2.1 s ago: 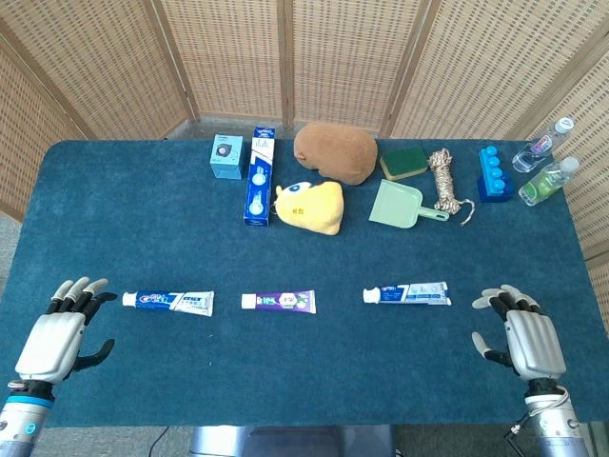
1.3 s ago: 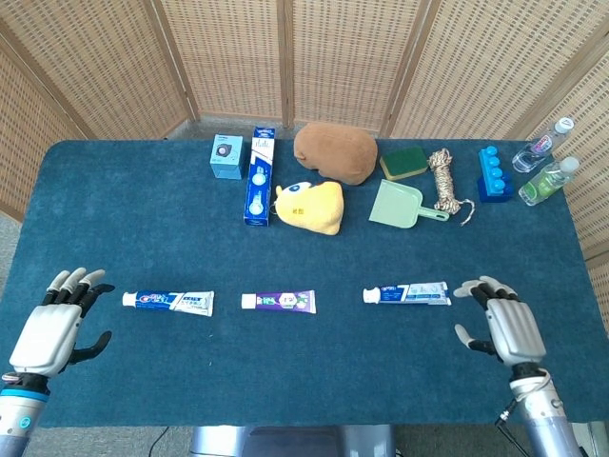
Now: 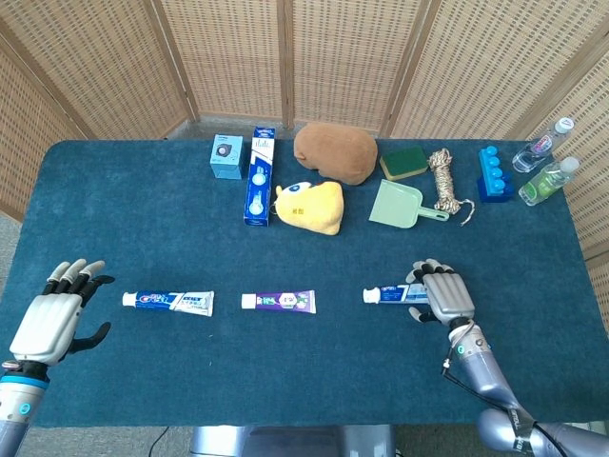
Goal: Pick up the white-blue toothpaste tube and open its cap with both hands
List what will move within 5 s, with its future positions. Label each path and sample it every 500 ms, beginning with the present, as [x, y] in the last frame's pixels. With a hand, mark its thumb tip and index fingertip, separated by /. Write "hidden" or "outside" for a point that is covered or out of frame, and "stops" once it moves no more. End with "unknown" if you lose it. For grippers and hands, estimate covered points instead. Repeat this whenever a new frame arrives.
white-blue toothpaste tube: [407, 294] [407, 294] [403, 296] [402, 296] [402, 297] [398, 299] [387, 307] [378, 314] [364, 317] [354, 324] [349, 323]
left hand: [108, 324]/[113, 279] [106, 324]/[109, 279] [104, 323]/[108, 278] [105, 323]/[109, 277] [127, 319]/[134, 274] [164, 312]/[176, 268] [214, 304]/[232, 266] [252, 302]/[272, 266] [279, 307]/[304, 271] [289, 311]/[316, 276] [295, 314]/[316, 288]
right hand: [411, 308]/[407, 281] [414, 309]/[409, 283] [410, 306]/[405, 285] [407, 305]/[406, 287] [405, 307]/[408, 288] [400, 311]/[406, 290] [391, 319]/[397, 297] [382, 325]/[387, 303] [368, 329]/[373, 305] [359, 335]/[362, 311] [354, 335]/[357, 312]

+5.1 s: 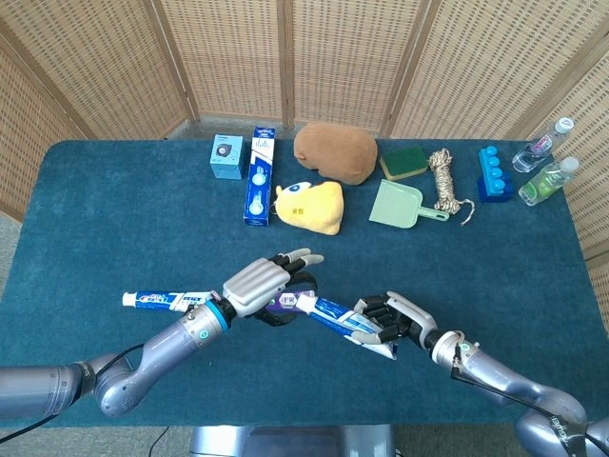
white-blue toothpaste tube: [348, 323] [346, 326] [345, 327] [347, 326] [349, 324] [354, 319] [359, 314] [354, 313] stops
left hand: [296, 314]/[315, 290] [298, 313]/[314, 291] [299, 313]/[312, 295] [300, 312]/[309, 297] [300, 311]/[309, 296] [296, 309]/[305, 294] [293, 306]/[301, 291] [292, 304]/[306, 283] [296, 306]/[314, 283] stops
right hand: [353, 334]/[356, 311] [351, 337]/[353, 314] [350, 338]/[353, 315] [353, 337]/[356, 315] [354, 334]/[357, 313] [360, 328]/[363, 308] [364, 323]/[368, 304] [360, 322]/[365, 303] stops

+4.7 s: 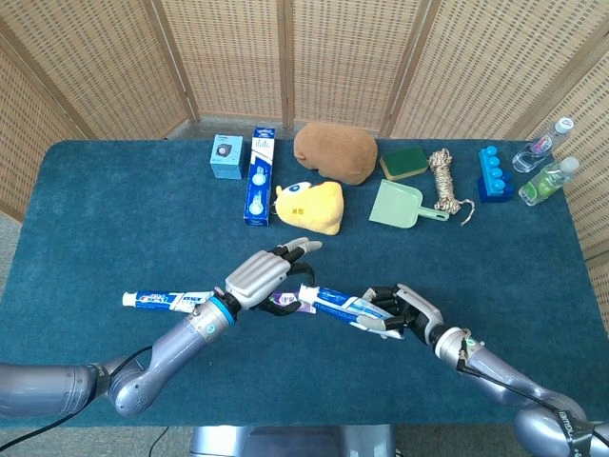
white-blue toothpaste tube: [352, 309] [351, 311] [351, 311] [353, 308] [358, 304] [361, 299] [363, 292] [373, 290] [387, 290] [397, 293] [400, 292]
left hand: [300, 304]/[312, 285] [301, 304]/[313, 283] [302, 304]/[310, 288] [300, 304]/[308, 288] [298, 303]/[304, 289] [301, 306]/[302, 292] [298, 304]/[304, 289] [278, 290]/[289, 267] [197, 282]/[205, 253] [104, 303]/[105, 272] [72, 318]/[72, 285]
right hand: [359, 319]/[364, 299] [358, 320]/[363, 302] [359, 320]/[364, 302] [361, 316]/[366, 299] [364, 311]/[371, 294] [367, 306]/[374, 289] [367, 299]/[375, 283] [378, 296]/[387, 282] [392, 297]/[401, 283] [400, 300]/[409, 284] [403, 300]/[408, 282]

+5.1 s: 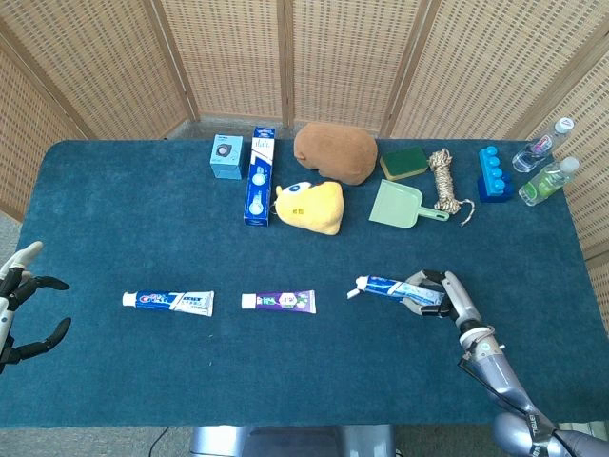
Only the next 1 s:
left hand: [69, 320]/[69, 288] [62, 324]/[61, 287] [54, 339]/[53, 297]
right hand: [403, 300]/[407, 282] [428, 294]/[436, 259] [461, 305]/[466, 267]

